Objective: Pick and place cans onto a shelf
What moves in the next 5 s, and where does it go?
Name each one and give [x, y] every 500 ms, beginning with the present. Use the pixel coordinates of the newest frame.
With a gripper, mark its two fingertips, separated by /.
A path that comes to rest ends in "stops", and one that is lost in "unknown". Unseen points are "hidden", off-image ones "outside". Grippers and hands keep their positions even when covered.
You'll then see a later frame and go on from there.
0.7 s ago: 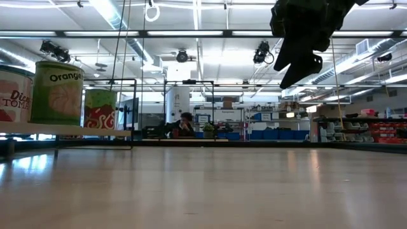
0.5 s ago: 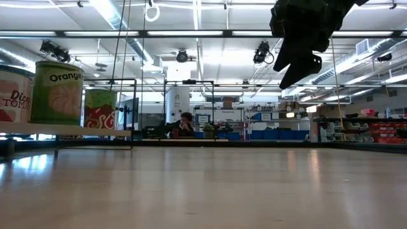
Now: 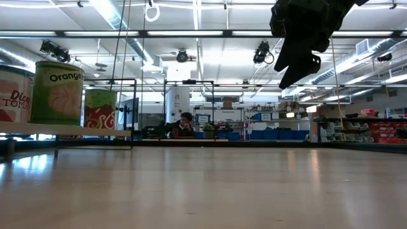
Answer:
robot's right gripper: [276, 71]/[281, 88] [277, 71]/[281, 88] [279, 70]/[282, 88] [282, 72]/[284, 89] [286, 75]/[287, 91] [295, 74]/[291, 90] [268, 33]/[263, 54] outside outside outside outside

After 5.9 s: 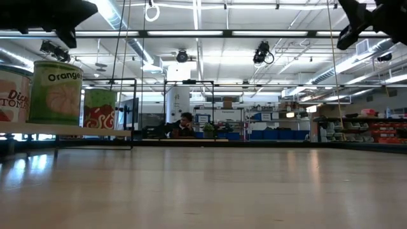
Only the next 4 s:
robot's left gripper: [98, 9]/[97, 7] [96, 4]/[94, 2] outside outside stops
robot's right gripper: outside [335, 12]/[325, 24] [325, 23]/[318, 34] stops

